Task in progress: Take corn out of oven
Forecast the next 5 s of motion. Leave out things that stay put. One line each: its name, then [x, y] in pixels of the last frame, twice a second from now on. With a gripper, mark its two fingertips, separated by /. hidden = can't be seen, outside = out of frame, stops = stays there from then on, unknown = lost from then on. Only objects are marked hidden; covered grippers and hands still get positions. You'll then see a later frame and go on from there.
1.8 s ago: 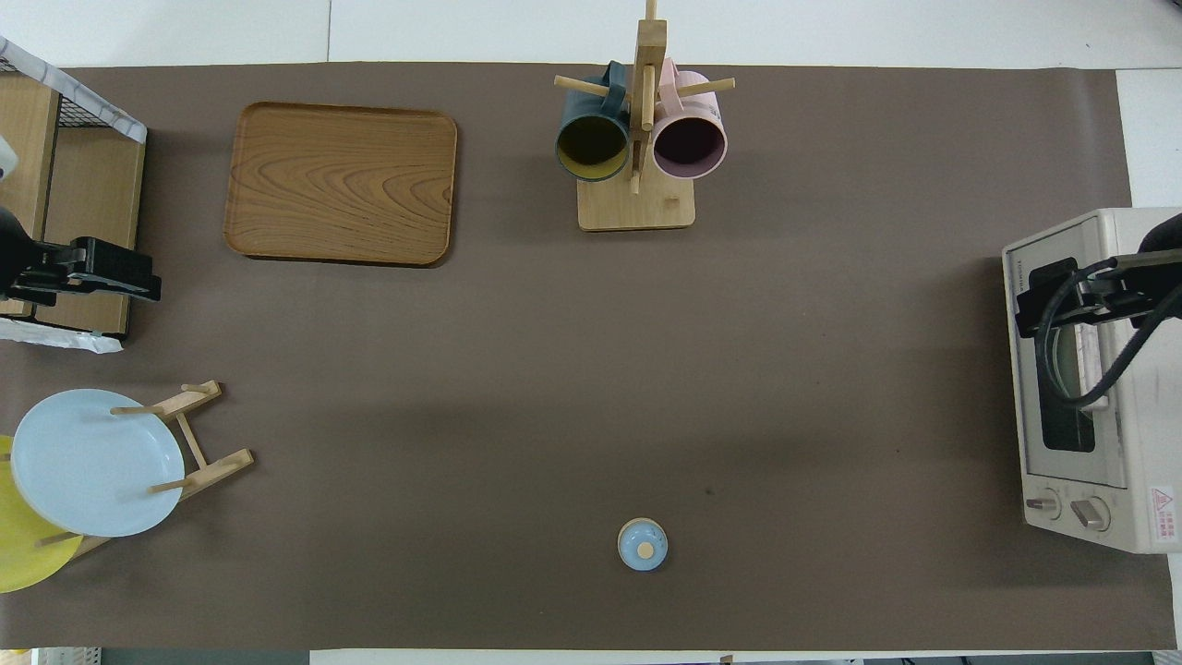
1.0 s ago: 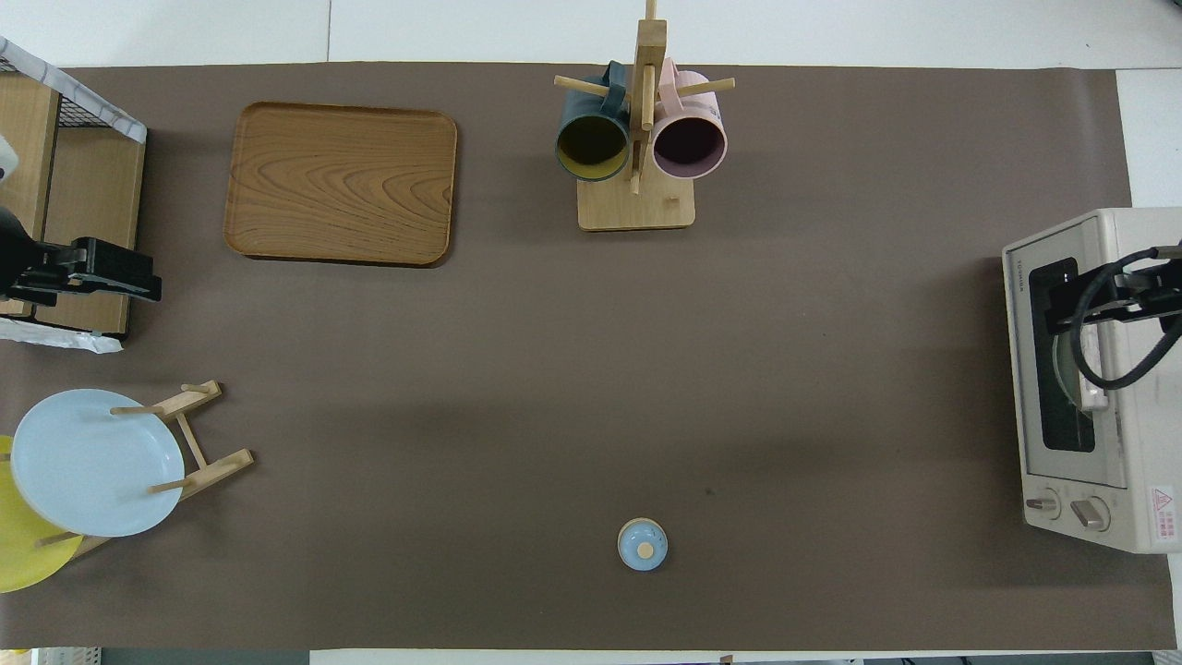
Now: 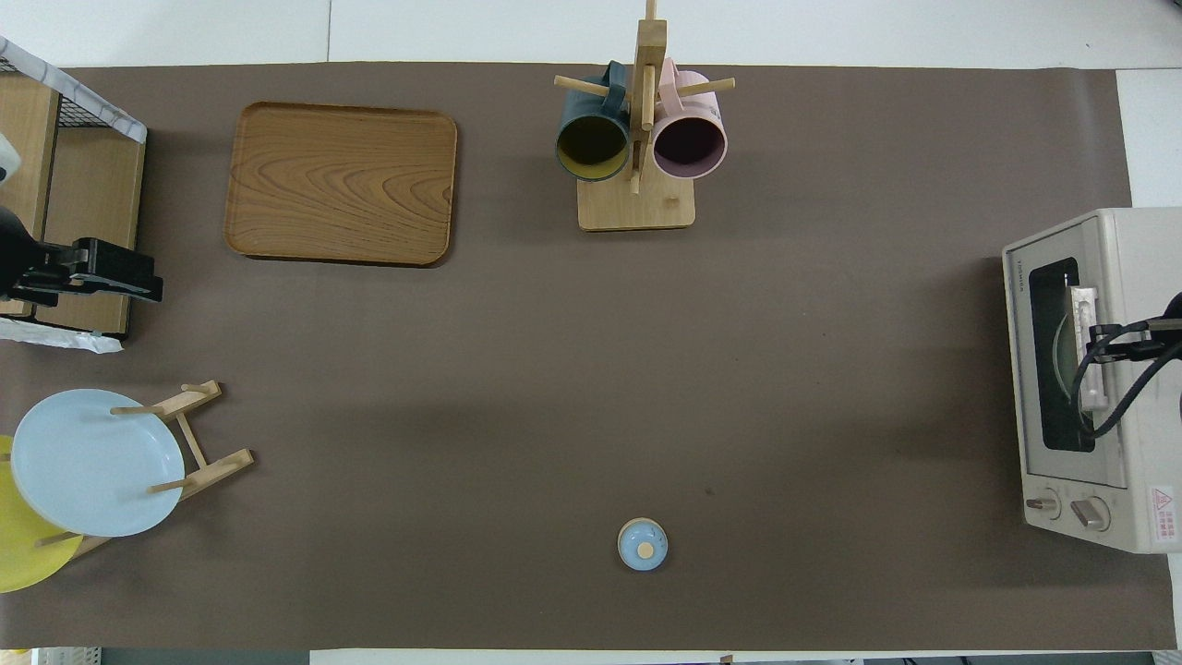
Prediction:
toaster oven door: [1066, 351] [1066, 351] [1065, 351] [1063, 351] [1047, 351] [1017, 354] [988, 357] [970, 360] [960, 362] stops
robot's right gripper: [1094, 350]/[1094, 350] [1084, 351]/[1083, 351] [1095, 353]/[1095, 353] [1090, 353]/[1089, 353] [1064, 353]/[1063, 353] [1002, 351]/[1002, 351] [926, 339]/[925, 339] [908, 341]/[907, 341] [887, 345]/[887, 345] [882, 345]/[881, 345] [852, 345]/[852, 345]

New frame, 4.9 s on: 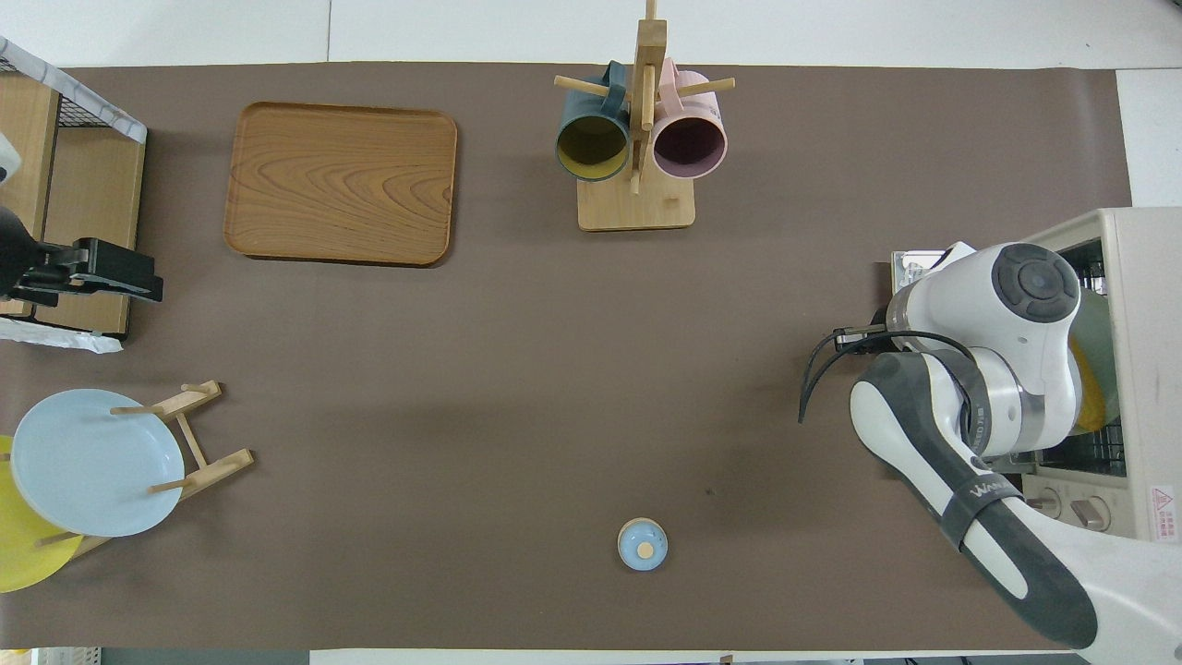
light green plate: [1115, 357] hidden hidden [1053, 357] stops
yellow corn cob: [1090, 360] hidden hidden [1035, 357] [1037, 356] [1039, 355] stops
robot's right gripper: [856, 345]/[856, 345] [878, 332]/[878, 332] [970, 351]/[959, 351] [994, 357]/[969, 359] [996, 358]/[965, 360] [990, 360]/[960, 363] [999, 365]/[974, 367] [997, 369]/[974, 371] [994, 374]/[973, 376] [993, 378]/[975, 380] [990, 376]/[985, 377]

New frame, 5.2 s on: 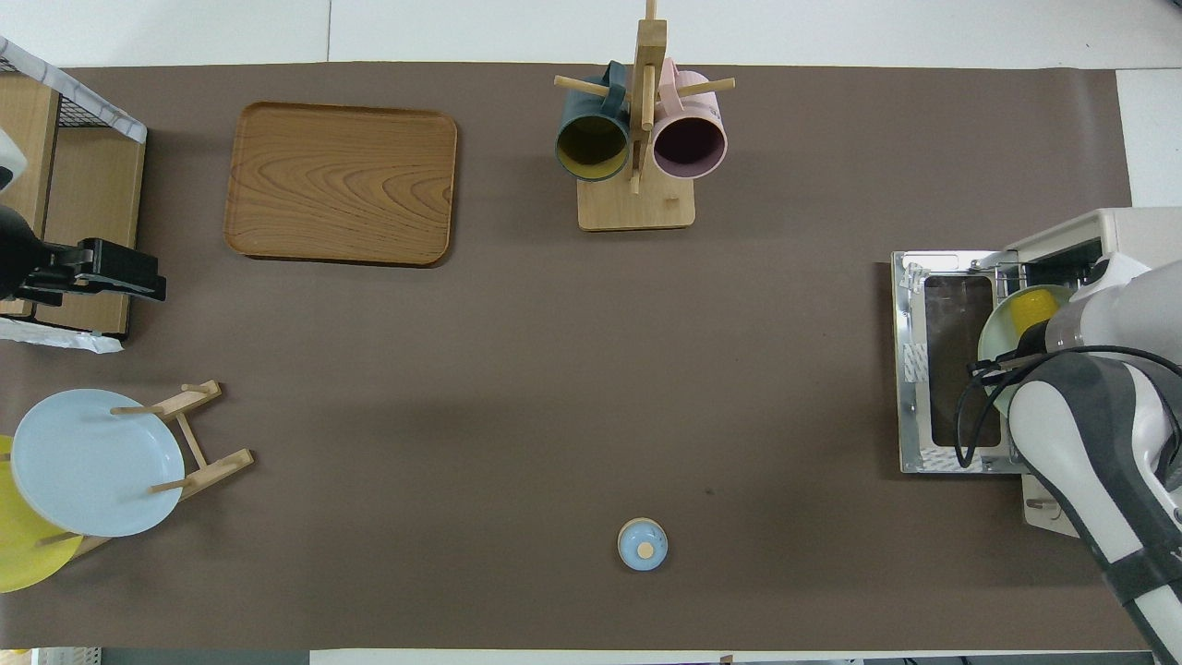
light green plate: [1047, 357] [1036, 351] hidden hidden [778, 349] [653, 367] [621, 388] stops
yellow corn cob: [1045, 355] [1029, 349] hidden hidden [792, 351] [667, 369] [636, 392] stops
robot's left gripper: [153, 286]/[54, 292] [158, 286]/[59, 291] [157, 281]/[59, 286] [153, 280]/[55, 286] [163, 286]/[68, 292] [181, 294]/[91, 298] [175, 294]/[86, 295] [185, 299]/[100, 299] [207, 297]/[123, 294] [281, 294]/[200, 286] [436, 312]/[363, 299]
robot's right gripper: [983, 375]/[979, 376] [962, 368]/[960, 368] [897, 371]/[895, 372] [844, 359]/[842, 360] [718, 351]/[716, 351] [584, 359]/[582, 359] [560, 381]/[558, 381] [569, 376]/[555, 373] [585, 363]/[575, 361] [752, 340]/[752, 340] [851, 396]/[851, 396]

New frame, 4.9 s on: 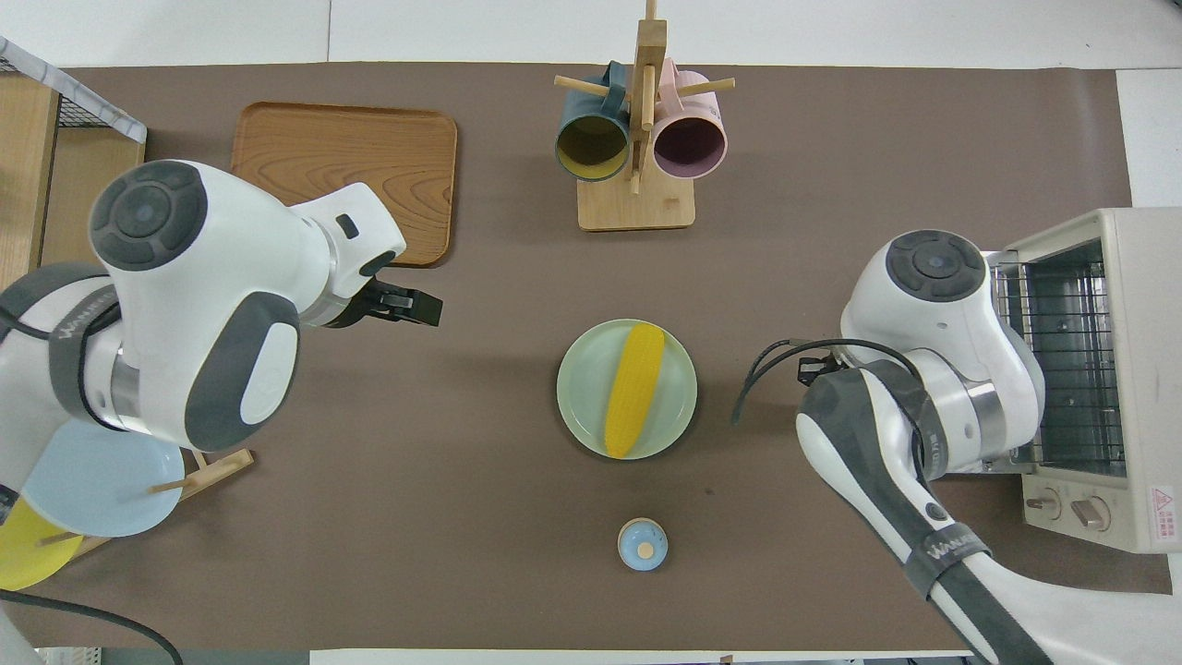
toaster oven door: [957, 362] [957, 362] [957, 362] [957, 362] [962, 361] [1001, 355] [1046, 352] [1066, 351] stops
yellow corn cob: [633, 390] [633, 390] [633, 390] [633, 390] [633, 390] [588, 368] [439, 284] [332, 203] [321, 174] [330, 174] [331, 174]
robot's left gripper: [421, 309]/[347, 296] [539, 334]/[470, 317] [637, 361]/[574, 337] [665, 384]/[604, 358] [664, 389]/[609, 366] [635, 372]/[598, 361] [444, 261]/[403, 261] [347, 175]/[310, 181] [343, 160]/[308, 164] [352, 158]/[293, 161] [300, 140]/[233, 144]
robot's right gripper: [840, 397]/[839, 397] [867, 402]/[866, 402] [875, 409]/[875, 409] [889, 412]/[888, 411] [895, 413]/[894, 413] [982, 412]/[981, 412] [1103, 412]/[1102, 412] [1129, 397]/[1128, 397] [1083, 357]/[1070, 358] [1123, 346]/[1032, 348] [1111, 333]/[1012, 340]

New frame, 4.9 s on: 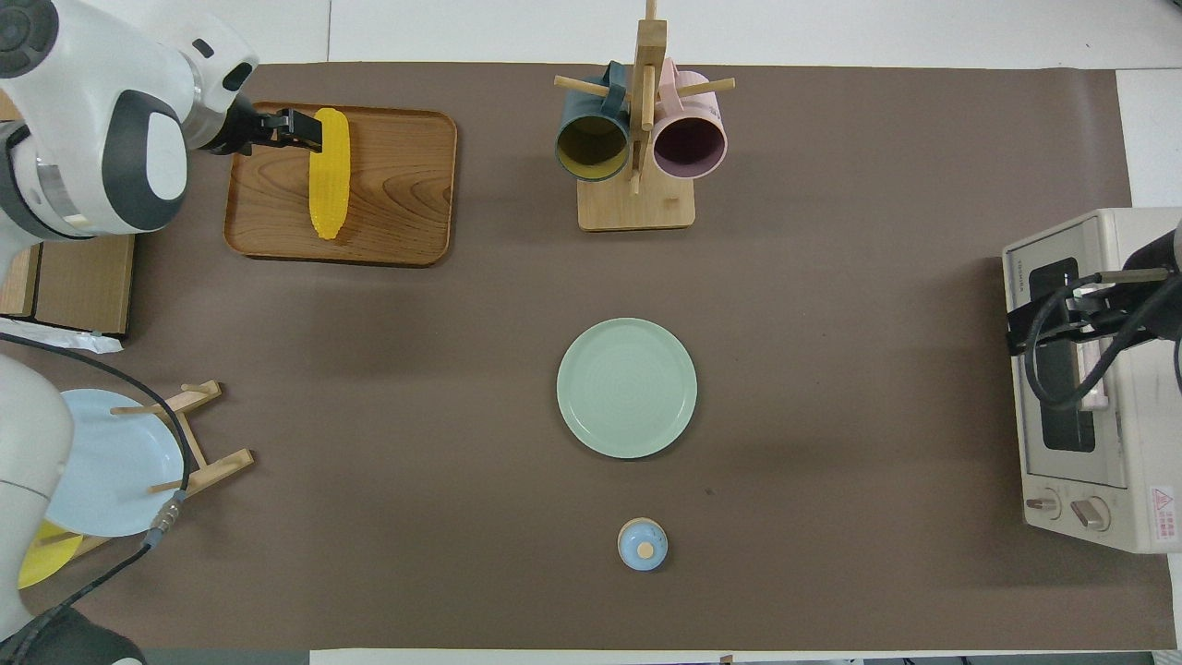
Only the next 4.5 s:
robot's left gripper: [312, 140]/[246, 143] [228, 161]/[149, 170] [142, 231]/[50, 245] [111, 277]/[14, 295] [102, 283]/[2, 302] [132, 277]/[32, 292] [122, 280]/[20, 295] [124, 281]/[23, 296] [130, 289]/[30, 299] unknown
robot's right gripper: [1115, 335]/[1016, 341] [1116, 332]/[1016, 338] [1122, 332]/[1023, 336] [1150, 322]/[1049, 324] stops

